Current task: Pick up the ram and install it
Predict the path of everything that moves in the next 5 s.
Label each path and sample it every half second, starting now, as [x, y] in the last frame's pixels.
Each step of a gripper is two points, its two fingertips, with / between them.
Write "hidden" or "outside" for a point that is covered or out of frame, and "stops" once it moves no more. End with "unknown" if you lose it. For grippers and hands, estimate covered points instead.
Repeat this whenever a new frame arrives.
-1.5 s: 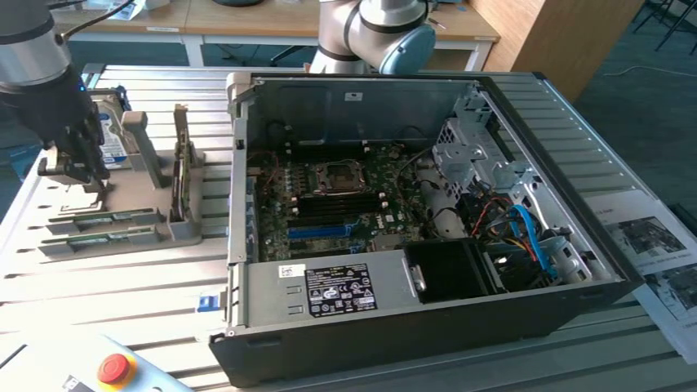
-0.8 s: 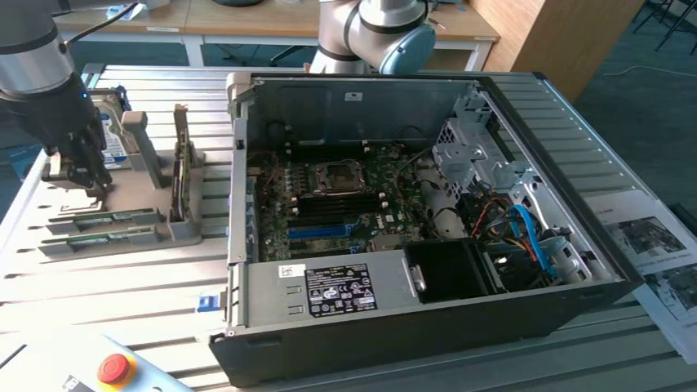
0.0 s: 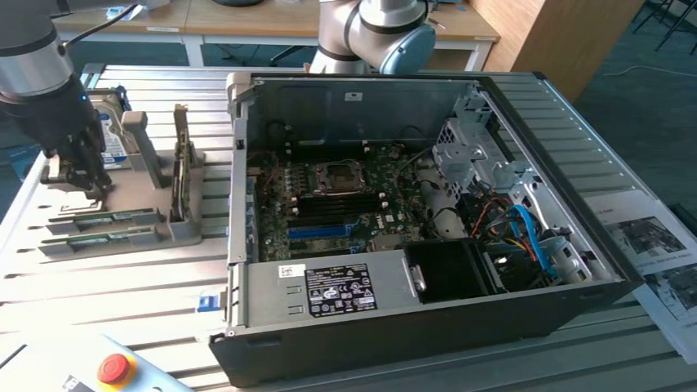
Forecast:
gripper: [103, 186]/[99, 197] [101, 190]/[97, 202] [100, 195]/[96, 207] [98, 198]/[94, 210] [98, 200]/[94, 213] stops

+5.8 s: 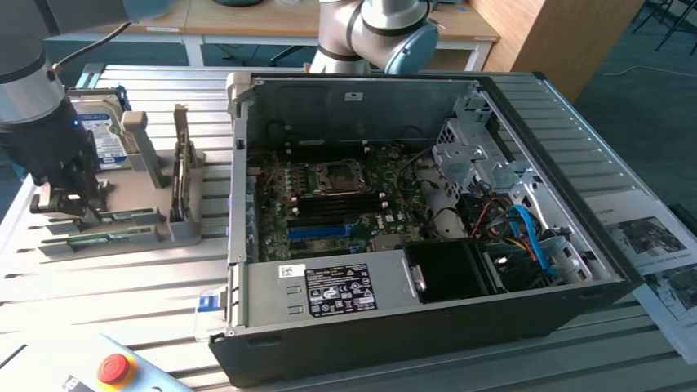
gripper: [97, 209]/[93, 221] [98, 210]/[94, 222] [99, 213]/[95, 225] [101, 215]/[97, 227] [102, 217]/[98, 229] [103, 219]/[99, 231] stops

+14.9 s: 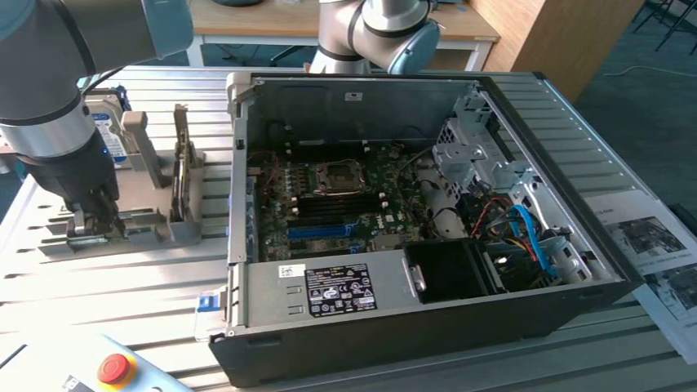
green RAM stick: [99, 237] [99, 237] [99, 237] [99, 237] [99, 237] [98, 236] [94, 230] [90, 224] [87, 221] [83, 217] [80, 213]
gripper: [116, 233]/[116, 235] [116, 234]/[116, 235] [116, 234]/[116, 235] [116, 234]/[116, 235] [116, 234]/[116, 235] [115, 233]/[115, 234] [111, 225]/[110, 227] [107, 221]/[107, 222] [105, 217]/[105, 218] [103, 213]/[102, 214] [100, 209]/[100, 210]

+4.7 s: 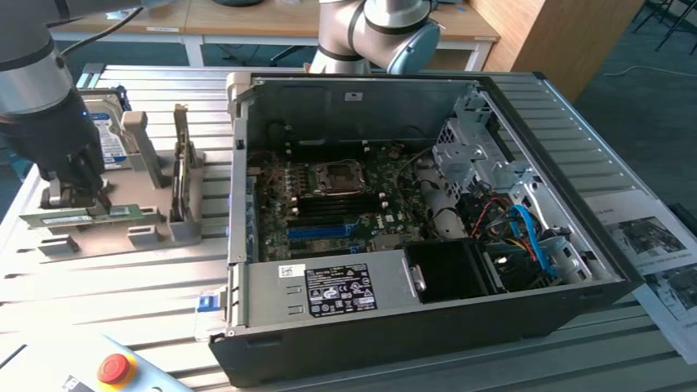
green RAM stick: [82, 216] [79, 211] [77, 207] [73, 202] [68, 196] [63, 189] [59, 184] [56, 179] [52, 173] [48, 168] [45, 162]
gripper: [102, 212]/[101, 213] [99, 208]/[99, 209] [97, 204]/[96, 205] [94, 199]/[93, 200] [90, 193]/[90, 194] [85, 186]/[85, 187] [81, 180]/[81, 181] [78, 174]/[77, 175] [74, 169]/[74, 170] [71, 163]/[70, 164] [66, 156]/[66, 157]

